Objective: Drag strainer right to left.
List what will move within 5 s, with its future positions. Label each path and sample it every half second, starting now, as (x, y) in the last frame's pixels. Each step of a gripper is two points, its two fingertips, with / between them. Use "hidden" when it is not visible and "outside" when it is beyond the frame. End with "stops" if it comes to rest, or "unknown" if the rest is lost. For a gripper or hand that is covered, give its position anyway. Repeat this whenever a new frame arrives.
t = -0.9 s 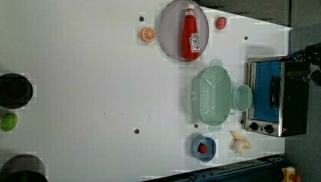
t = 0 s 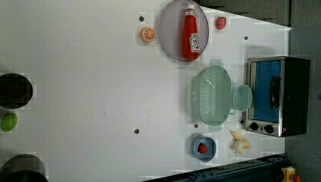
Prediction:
green oval strainer: (211, 96) (211, 96) (211, 96) (211, 96) (208, 96) (206, 96) (194, 95) (180, 97) (167, 97) (153, 97) (138, 99)
black two-finger gripper: outside (233, 92)/(244, 112) (217, 86)/(224, 106) (201, 88)/(204, 108) (197, 92)/(197, 111) (196, 86)/(196, 106) (182, 85)/(183, 107) (166, 87)/(167, 109) (152, 88)/(154, 113) (137, 85)/(138, 111) (122, 88)/(124, 114)

